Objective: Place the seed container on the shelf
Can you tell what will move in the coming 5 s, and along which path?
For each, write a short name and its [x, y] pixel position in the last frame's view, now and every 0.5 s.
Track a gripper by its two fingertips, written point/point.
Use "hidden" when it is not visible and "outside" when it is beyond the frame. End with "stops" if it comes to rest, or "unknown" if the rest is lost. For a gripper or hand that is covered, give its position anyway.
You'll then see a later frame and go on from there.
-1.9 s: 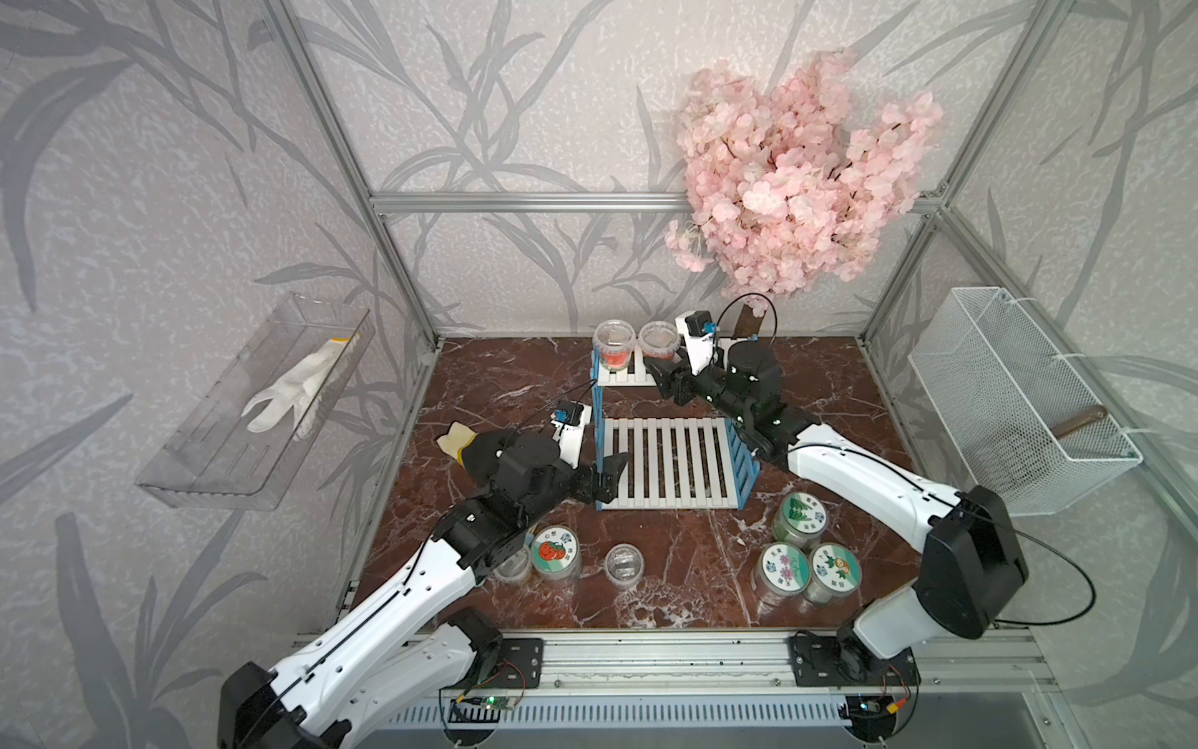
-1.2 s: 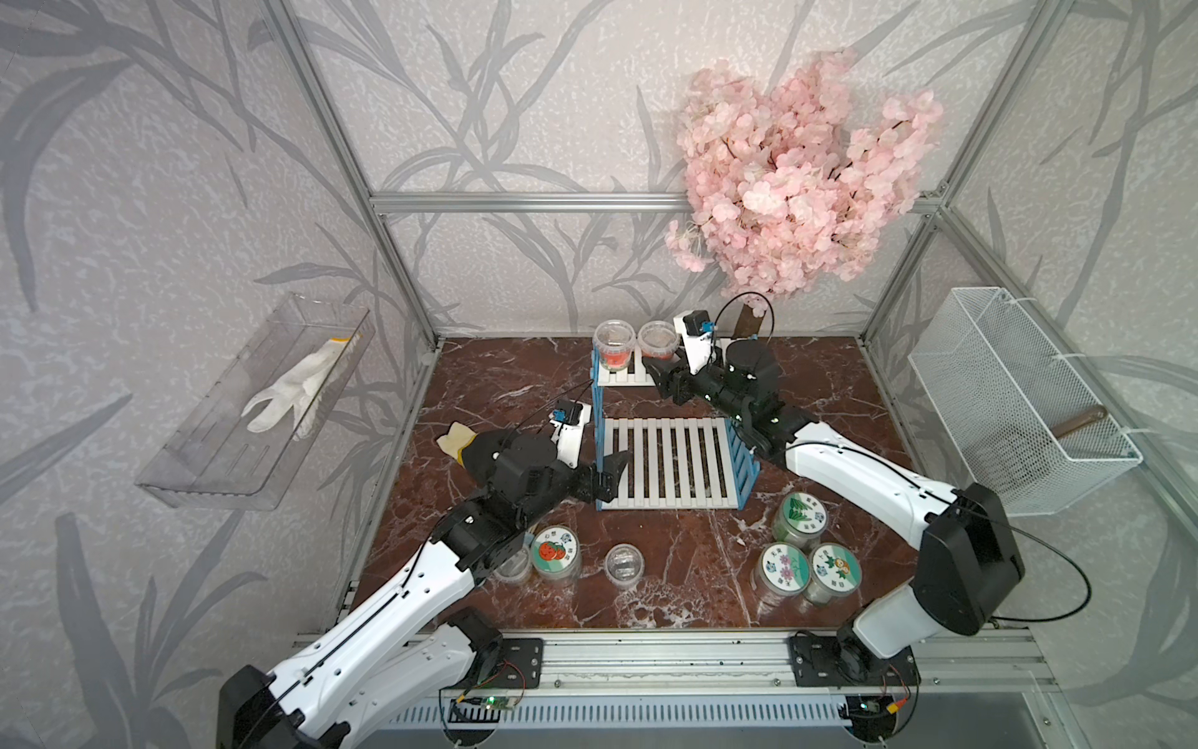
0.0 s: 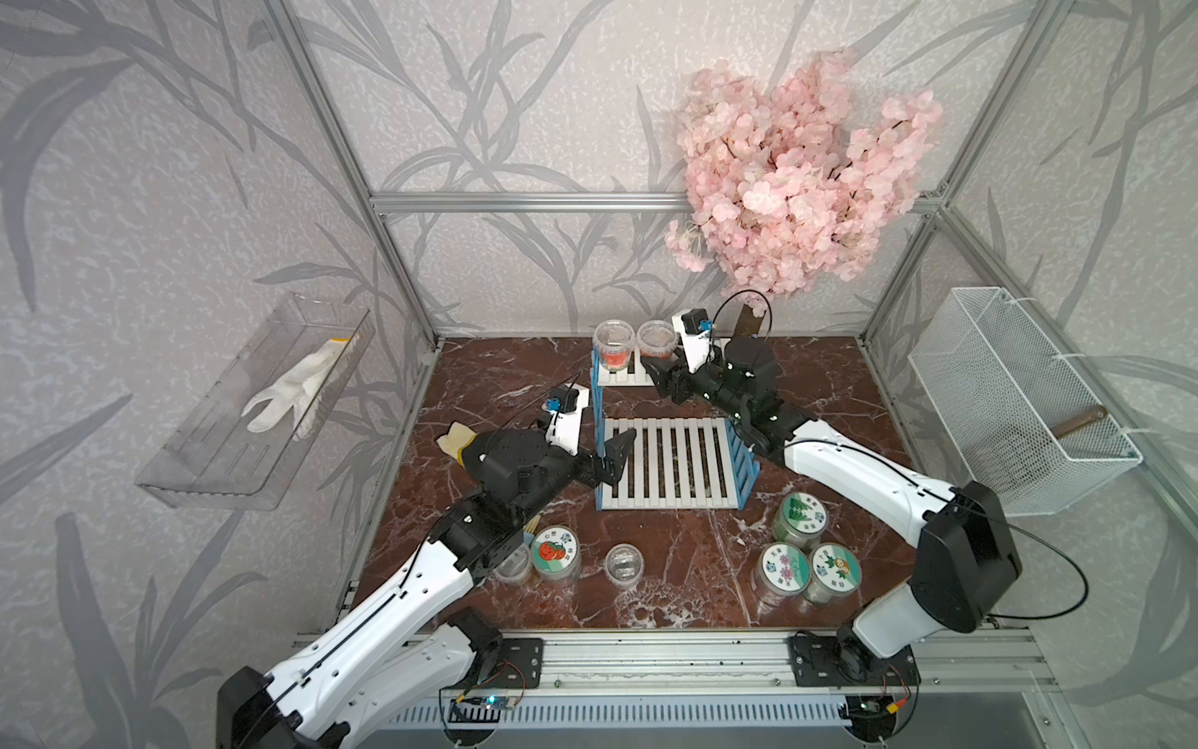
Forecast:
left gripper: [616, 483]/[635, 431] [616, 483]/[635, 431] [617, 484]/[636, 431] [616, 487]/[634, 433] [614, 493]/[632, 442] [616, 521]/[641, 477] [636, 580]/[653, 552] [638, 593]/[657, 562] stops
right gripper: [640, 358]/[676, 348] [640, 358]/[676, 348] [645, 364]/[682, 352] [658, 390]/[699, 378] [674, 427]/[715, 415] [684, 470]/[717, 440] [685, 496]/[719, 466] [688, 509]/[723, 480] [690, 513]/[725, 485] stops

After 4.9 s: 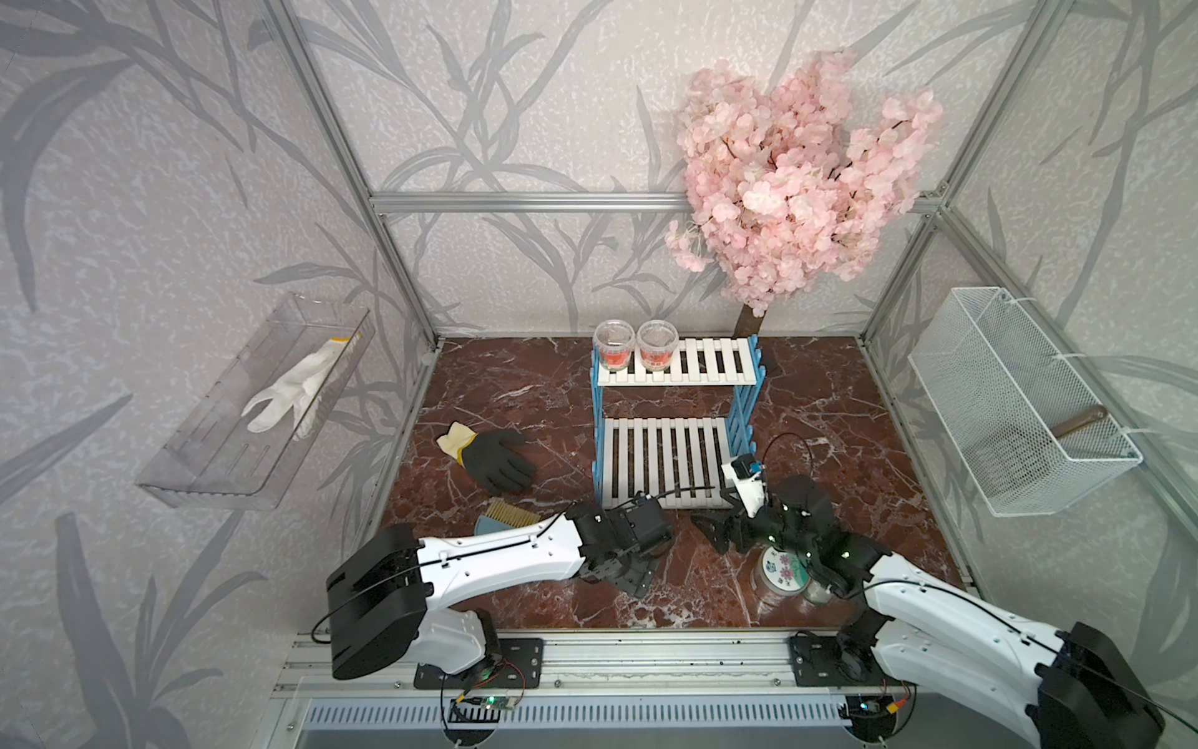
left gripper: [636, 597]/[659, 565] [636, 599]/[657, 567] [635, 595]/[656, 561] [633, 586]/[654, 549] [631, 550]/[653, 514] [637, 534]/[656, 497] stops
right gripper: [691, 519]/[726, 489] [691, 519]/[726, 489] [683, 534]/[714, 502] [671, 560]/[695, 521] [671, 561]/[686, 509] [666, 542]/[676, 486] [657, 535]/[670, 482] [648, 531]/[665, 483] [644, 528]/[663, 483] [640, 526]/[659, 487] [635, 524]/[654, 490]

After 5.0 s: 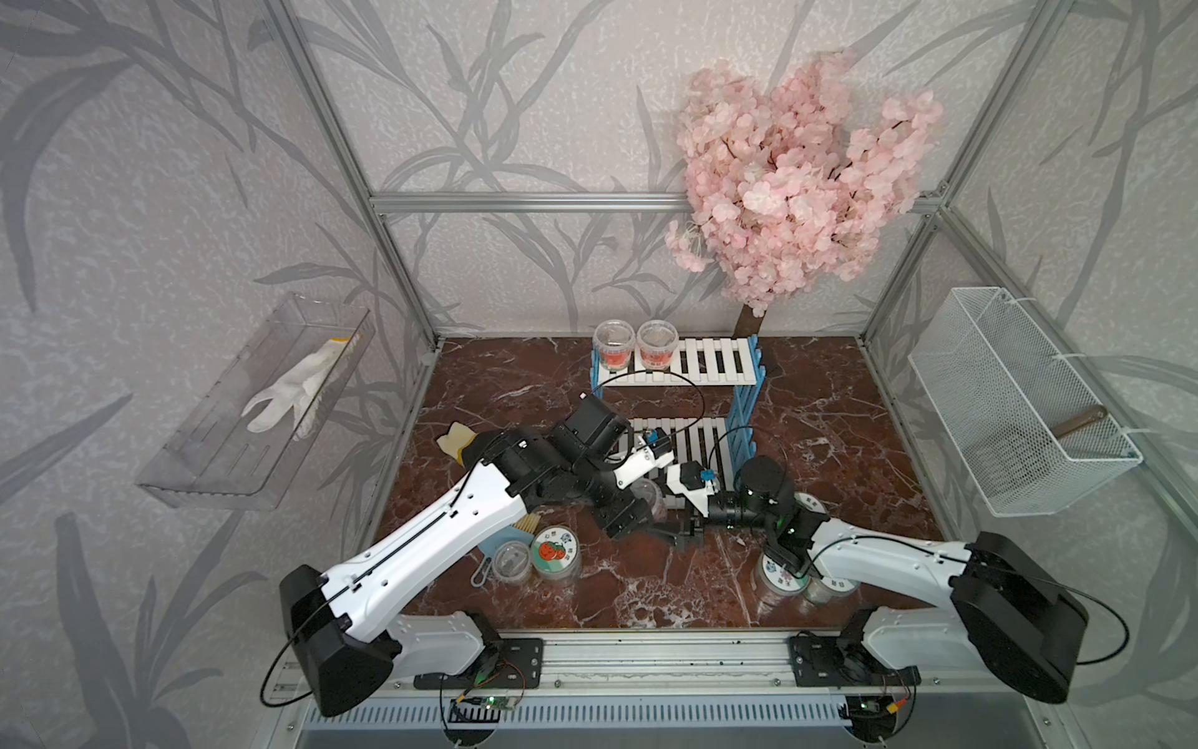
small clear seed container with red contents: [644, 500] [644, 500] [645, 499] [652, 490] [674, 460] [694, 421] [698, 394] [702, 367] [705, 357] stops
left gripper: [640, 530]/[659, 492] [640, 530]/[659, 492] [640, 530]/[661, 489] [632, 525]/[659, 478] [615, 506]/[641, 460] [617, 498]/[632, 452] [620, 500]/[637, 454] [624, 501]/[642, 456] stops
right gripper: [635, 524]/[653, 491] [635, 522]/[651, 491] [635, 522]/[652, 490] [640, 514]/[663, 483] [659, 481]/[691, 455] [675, 440]/[713, 422] [679, 410]/[717, 396] [684, 381]/[721, 370] stops

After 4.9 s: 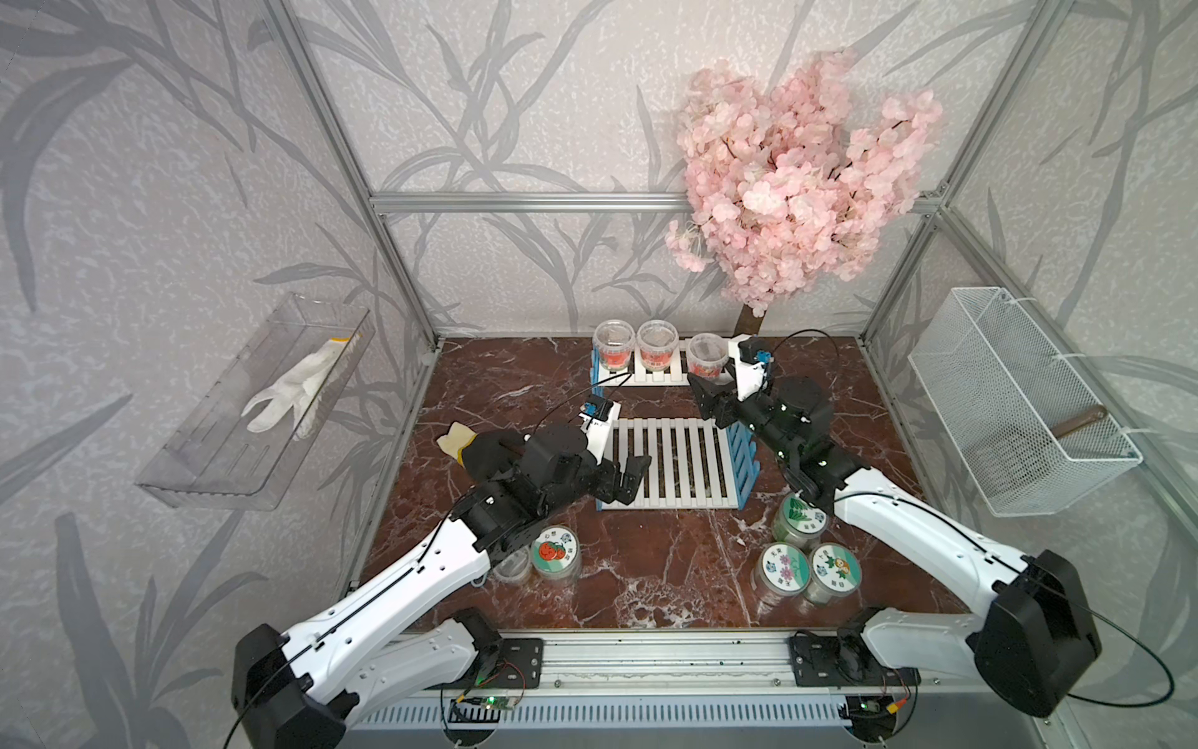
left gripper: [629, 502]/[650, 457] [629, 502]/[651, 459] [629, 502]/[651, 459] [629, 502]/[651, 459] [629, 502]/[650, 459] [629, 502]/[650, 459] [629, 502]/[650, 458] [630, 497]/[651, 449] [638, 483]/[662, 433] stops

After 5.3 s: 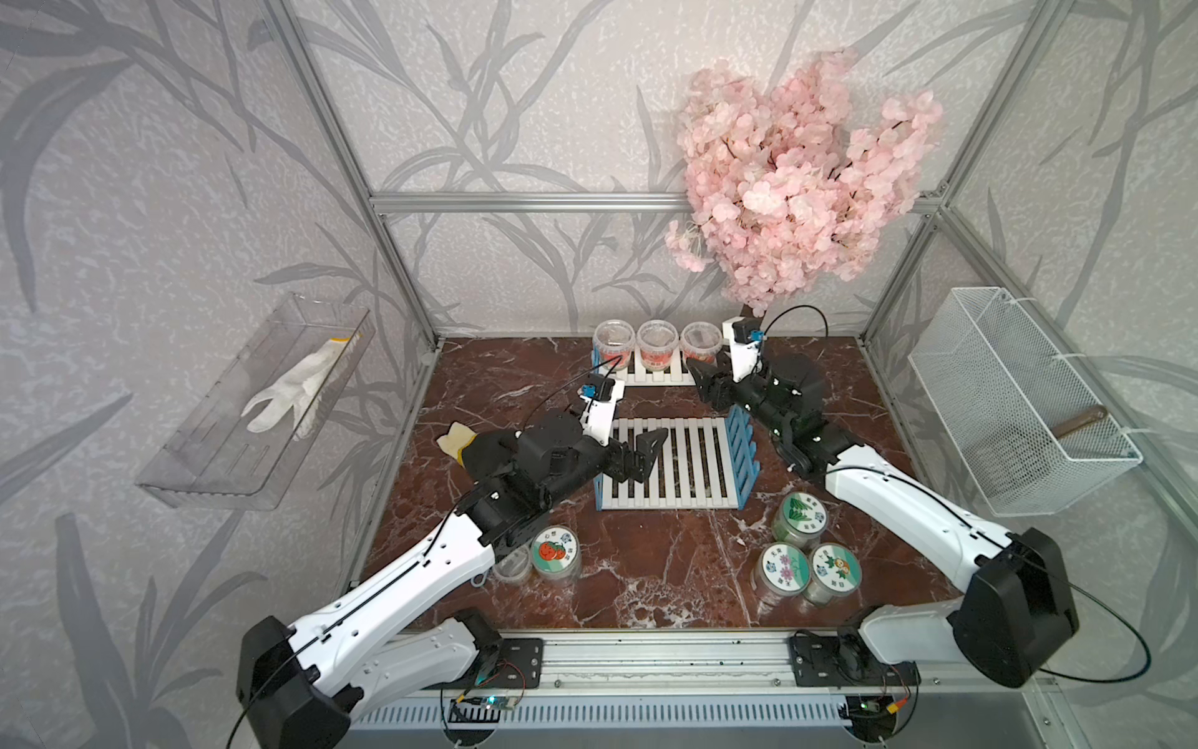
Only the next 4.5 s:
seed jar with tomato-picture lid: [556, 554] [556, 554] [556, 554] [556, 554] [556, 554] [556, 554] [556, 554] [566, 554] [592, 553] [612, 552]
left gripper: [644, 479]/[668, 429] [644, 479]/[668, 430] [644, 479]/[668, 431] [639, 484]/[661, 435] [633, 491]/[651, 441] [616, 503]/[629, 456] [593, 530]/[600, 490] [594, 551]/[604, 517] [613, 557]/[621, 523] [629, 562]/[635, 528]
right gripper: [683, 360]/[719, 350] [682, 360]/[720, 350] [681, 360]/[721, 350] [693, 378]/[732, 369] [707, 400]/[746, 392] [696, 448]/[734, 431] [661, 510]/[693, 476] [653, 520]/[682, 484] [663, 508]/[696, 479] [670, 498]/[708, 474]

